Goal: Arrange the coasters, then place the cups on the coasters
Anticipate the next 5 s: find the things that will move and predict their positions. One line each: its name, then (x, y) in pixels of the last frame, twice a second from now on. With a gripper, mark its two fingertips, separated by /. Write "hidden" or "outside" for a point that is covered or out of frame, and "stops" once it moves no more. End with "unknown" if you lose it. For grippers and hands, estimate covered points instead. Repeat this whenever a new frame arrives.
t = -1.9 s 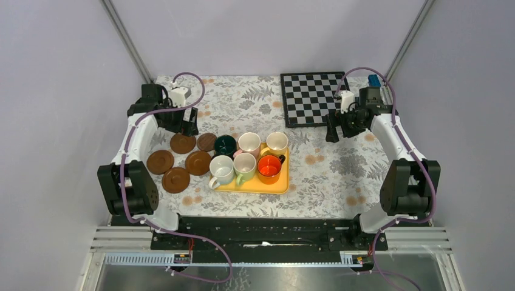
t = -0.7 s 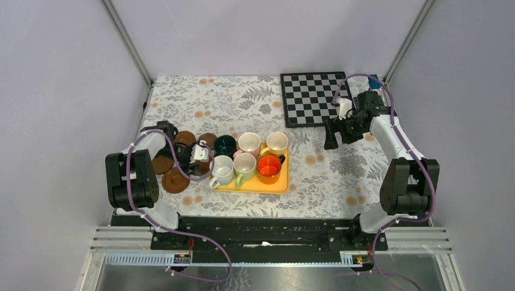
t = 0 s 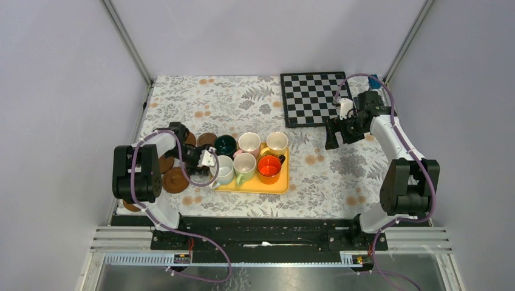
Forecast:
robot's left gripper: (213, 160)/(208, 175) (214, 158)/(210, 173) (216, 154)/(211, 170) (209, 151)/(208, 168) (207, 149)/(206, 166) (203, 147)/(204, 164) (202, 146)/(203, 164) (202, 146)/(203, 164) (201, 145)/(204, 162) (198, 144)/(201, 160) (197, 145)/(200, 163)
robot's right gripper: (326, 148)/(343, 142) (327, 149)/(344, 143) (326, 152)/(342, 145) (300, 170)/(304, 160) (287, 171)/(288, 163) (285, 173)/(285, 165) (285, 171)/(284, 164) (302, 164)/(302, 158) (300, 166)/(304, 159) (295, 167)/(298, 167) (288, 165)/(292, 165)

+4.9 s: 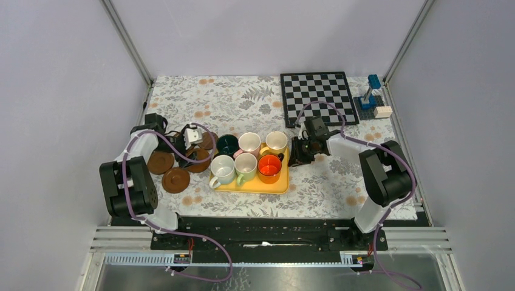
yellow tray: (251, 169) (252, 169) (261, 167) (284, 162) (302, 160) stops
dark green cup: (228, 145) (228, 145) (236, 144) (261, 139) (280, 136) stops
pink cup: (249, 145) (249, 145) (258, 143) (283, 138) (303, 136) stops
yellow cup: (276, 143) (276, 143) (284, 141) (309, 138) (329, 137) stops
white cup: (222, 170) (223, 170) (232, 169) (256, 163) (275, 159) (280, 161) stops
light green cup: (245, 167) (246, 167) (255, 165) (280, 161) (299, 158) (303, 158) stops
orange cup: (270, 168) (270, 168) (279, 166) (303, 163) (321, 162) (326, 159) stops
robot's left gripper: (197, 145)/(200, 162) (196, 147)/(199, 164) (195, 147)/(199, 164) (194, 144)/(198, 161) (191, 144)/(197, 161) (188, 143)/(196, 159) (178, 146)/(189, 161) (174, 147)/(187, 162) (181, 141)/(193, 155) (186, 144)/(194, 159) (188, 142)/(195, 156)
robot's right gripper: (289, 165)/(292, 165) (288, 165)/(288, 165) (297, 162)/(297, 162) (323, 160)/(323, 160) (339, 160)/(339, 160) (341, 155)/(343, 155) (341, 145)/(359, 144) (341, 138)/(358, 137) (338, 134)/(353, 132) stops

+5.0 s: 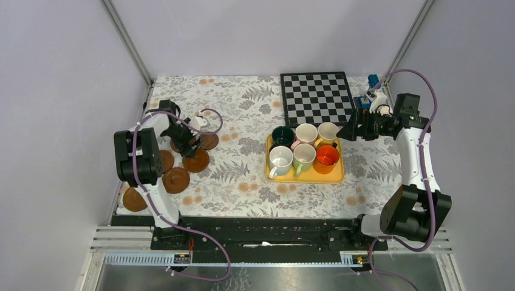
small dark wooden coaster: (208, 141) (219, 136) (231, 131) (241, 127) (241, 127) (241, 127) (241, 127) (241, 127) (240, 127) (233, 130) (223, 134)
brown wooden coaster: (183, 141) (180, 137) (177, 133) (174, 129) (168, 127) stops
brown wooden coaster: (196, 160) (197, 150) (198, 140) (199, 130) (192, 129) (190, 129) (190, 129) (190, 129) (190, 129) hidden (190, 129)
robot's left gripper: (188, 143)/(195, 157) (212, 131)/(216, 145) (207, 126)/(217, 137) (178, 128)/(195, 130) (167, 126)/(187, 129) (168, 126)/(187, 129) (191, 106)/(209, 115) (237, 118)/(250, 130) (234, 119)/(248, 131) (227, 125)/(241, 135) (215, 129)/(229, 138)

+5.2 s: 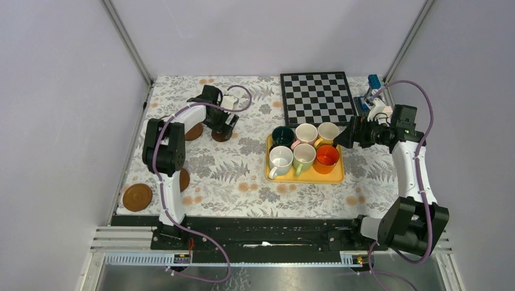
robot's left gripper: (215, 128)/(230, 137) (217, 123)/(233, 131) (198, 107)/(215, 116) (175, 127)/(191, 132) (174, 131)/(190, 135) (177, 136)/(192, 138) (180, 131)/(194, 133) (186, 128)/(201, 131) (184, 127)/(202, 131) (152, 143)/(174, 143) (152, 168)/(173, 169)

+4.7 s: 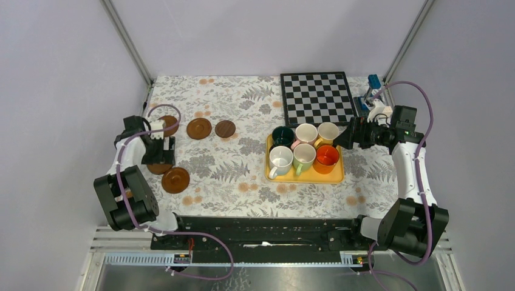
brown wooden coaster: (175, 180) (175, 180) (175, 180) (175, 177) (175, 173) (175, 172) (175, 172) (177, 172) (185, 171) (190, 165) (192, 159)
robot's left gripper: (153, 163)/(174, 163) (148, 169)/(170, 168) (150, 171)/(171, 170) (151, 170)/(171, 168) (150, 165)/(171, 162) (151, 156)/(172, 160) (170, 177)/(185, 184) (177, 172)/(189, 180) (191, 172)/(198, 178) (200, 161)/(207, 167) (202, 155)/(208, 160)

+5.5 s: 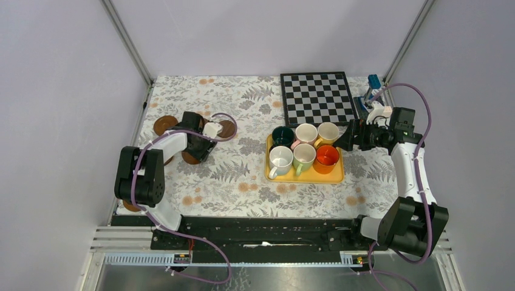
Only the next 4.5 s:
light brown wooden coaster: (137, 197) hidden (137, 197) (137, 197) hidden (175, 183) (194, 178) (221, 169) (231, 159) (232, 158)
robot's left gripper: (198, 154)/(205, 160) (194, 150)/(207, 160) (157, 165)/(173, 174) (134, 196)/(152, 201) (141, 198)/(154, 204) (169, 186)/(179, 195) (201, 182)/(207, 194) (228, 169)/(233, 182) (237, 158)/(243, 170) (235, 154)/(241, 167)

